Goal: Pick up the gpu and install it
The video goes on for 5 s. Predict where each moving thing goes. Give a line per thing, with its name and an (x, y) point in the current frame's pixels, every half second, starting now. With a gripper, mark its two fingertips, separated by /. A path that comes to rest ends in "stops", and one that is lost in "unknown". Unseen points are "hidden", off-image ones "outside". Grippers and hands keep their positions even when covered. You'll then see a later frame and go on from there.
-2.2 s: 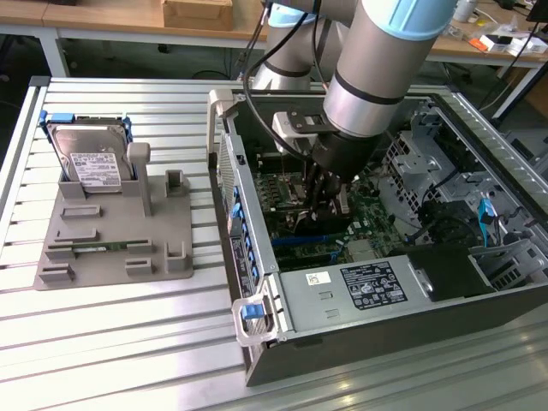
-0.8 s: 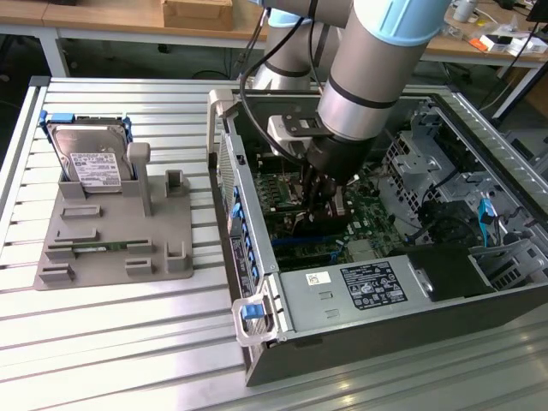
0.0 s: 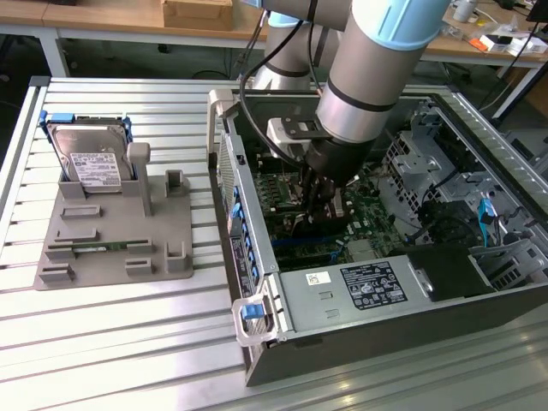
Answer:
gripper: (303, 218)/(306, 227) (302, 220)/(305, 229) (302, 220)/(305, 229) (303, 213)/(308, 226) (310, 197)/(313, 204) (316, 187)/(316, 187) (314, 185)/(314, 186) (312, 188)/(312, 188) (306, 196)/(306, 196) (302, 203)/(302, 204) (293, 212)/(293, 212)

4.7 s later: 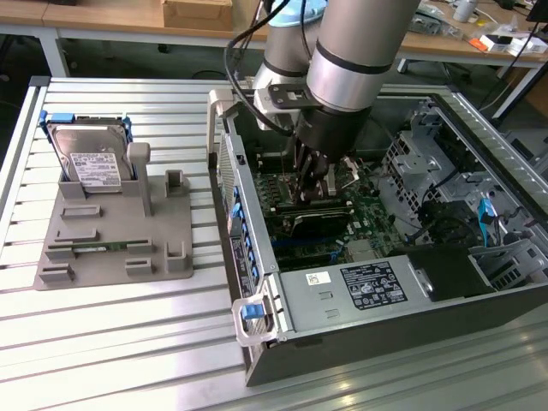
gripper: (298, 206)/(298, 206) (292, 215)/(292, 215) (292, 216)/(292, 216) (294, 209)/(295, 209) (295, 208)/(295, 209) (294, 209)/(294, 209) (293, 211)/(293, 212) (290, 215)/(290, 216) (290, 216)/(290, 217) (294, 206)/(294, 207) (292, 200)/(296, 213)

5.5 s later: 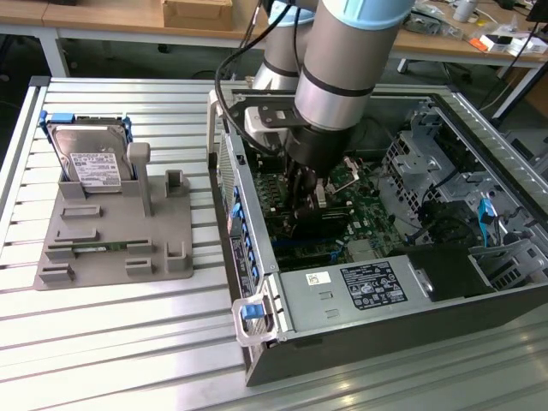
gripper: (290, 208)/(294, 222) (299, 210)/(304, 224) (302, 212)/(307, 226) (303, 215)/(306, 223) (303, 215)/(306, 223) (304, 213)/(306, 221) (304, 211)/(307, 219) (304, 211)/(307, 219) (302, 210)/(304, 218) stops

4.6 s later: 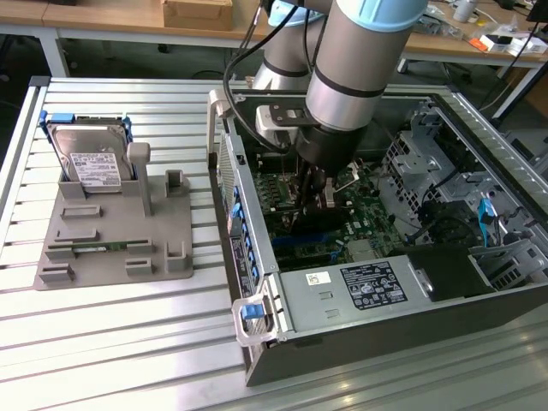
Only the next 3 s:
black and green graphics card: (307, 223) (307, 225) (309, 224) (313, 220) (311, 230) (310, 239) (309, 249)
gripper: (299, 210)/(301, 219) (299, 212)/(302, 221) (302, 214)/(304, 222) (305, 208)/(308, 216) (313, 205)/(316, 214) stops

